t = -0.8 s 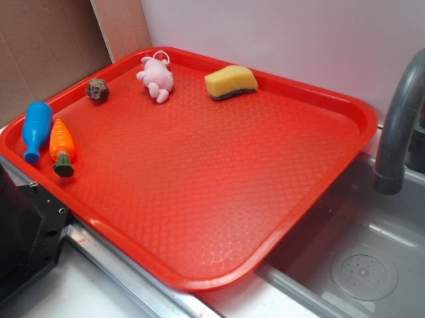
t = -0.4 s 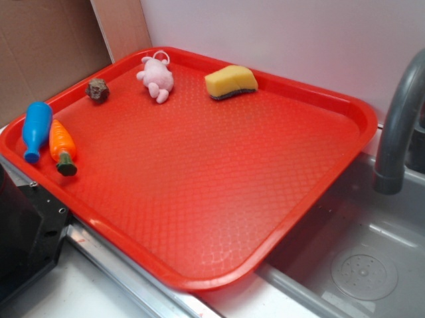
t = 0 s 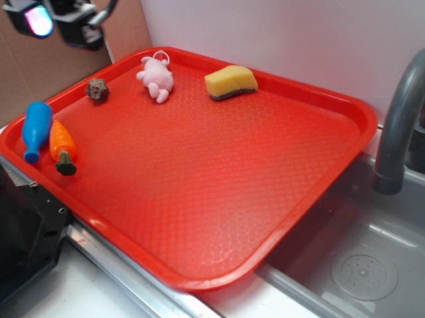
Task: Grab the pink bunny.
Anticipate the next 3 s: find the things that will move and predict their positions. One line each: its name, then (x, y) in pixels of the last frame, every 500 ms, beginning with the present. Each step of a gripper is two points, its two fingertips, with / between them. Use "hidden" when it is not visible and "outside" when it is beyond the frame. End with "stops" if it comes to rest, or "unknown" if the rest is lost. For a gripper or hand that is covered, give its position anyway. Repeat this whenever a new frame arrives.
pink plush bunny: (157, 77) (157, 77) (157, 77) (157, 77) (155, 75) (148, 45) (150, 10)
robot's right gripper: (43, 39)/(86, 48) (86, 49)/(131, 49) (94, 58)/(140, 58) (131, 74)/(175, 67) (139, 78)/(179, 81) (152, 63)/(183, 61) (176, 10)/(204, 9)

